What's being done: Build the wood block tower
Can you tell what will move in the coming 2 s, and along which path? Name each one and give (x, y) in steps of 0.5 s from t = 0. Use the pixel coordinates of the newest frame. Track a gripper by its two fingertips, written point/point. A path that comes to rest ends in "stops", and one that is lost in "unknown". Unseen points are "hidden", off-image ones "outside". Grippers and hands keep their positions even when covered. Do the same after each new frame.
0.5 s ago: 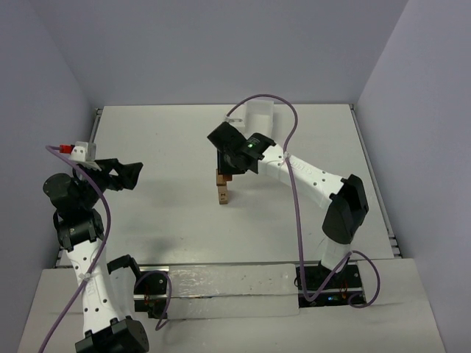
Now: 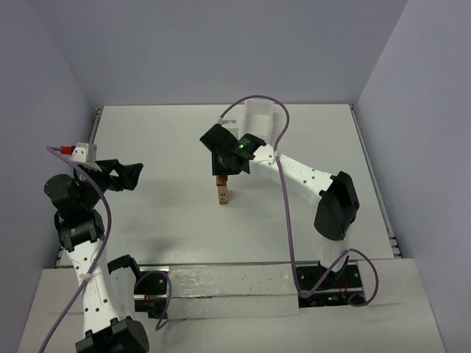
robot's right gripper: (218, 171)/(227, 170) (218, 171)/(227, 170) (217, 171)/(227, 171) (216, 172)/(227, 172) (207, 174)/(233, 172)

